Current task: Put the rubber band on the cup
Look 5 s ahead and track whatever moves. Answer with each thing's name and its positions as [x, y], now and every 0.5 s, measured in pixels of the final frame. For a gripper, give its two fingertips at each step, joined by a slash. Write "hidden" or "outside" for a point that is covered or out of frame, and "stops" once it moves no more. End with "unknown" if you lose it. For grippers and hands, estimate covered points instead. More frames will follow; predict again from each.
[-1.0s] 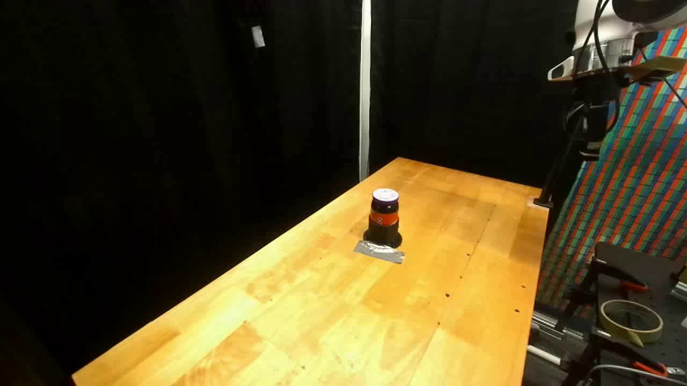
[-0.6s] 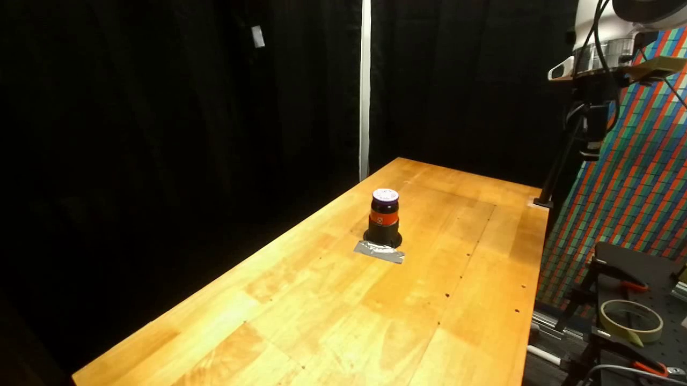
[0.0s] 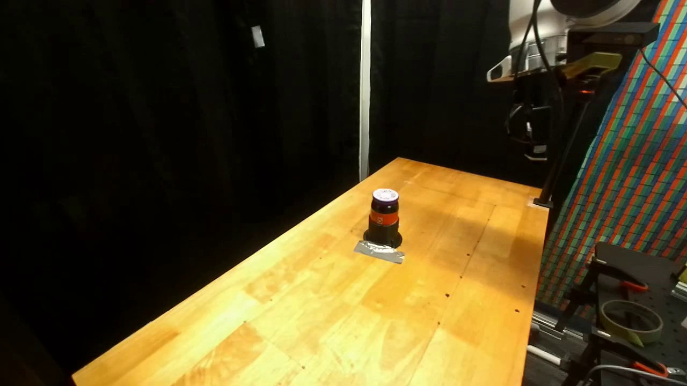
thin rubber band: [536, 151] [445, 167] [371, 175] [374, 190] [381, 193] [363, 194] [369, 194] [375, 193] [378, 194] [387, 200] [393, 202]
gripper: [533, 159]/[540, 164] [450, 168]/[444, 178] [380, 171]/[362, 184] [385, 186]/[366, 202] [392, 190]/[374, 205] [374, 191]/[355, 204] [367, 184]/[348, 197] [387, 186]/[368, 199] [389, 191]/[370, 204] [399, 198]/[383, 211] [412, 202]/[397, 215]

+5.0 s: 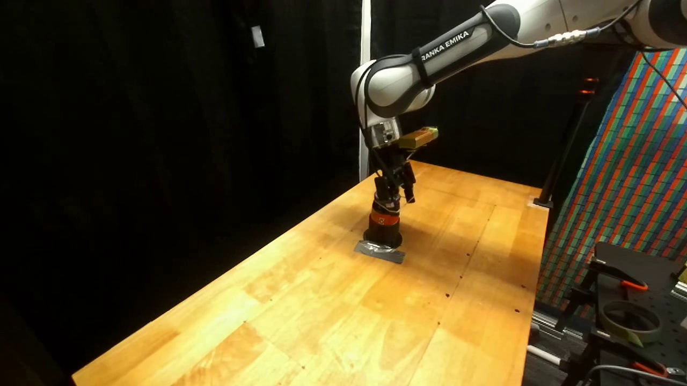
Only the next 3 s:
gripper: [412, 202]/[397, 215] [404, 215]/[396, 222] [411, 218]/[410, 220] [405, 212]/[403, 213] [399, 204]/[397, 205] [411, 205]/[410, 206] [413, 200]/[413, 201]

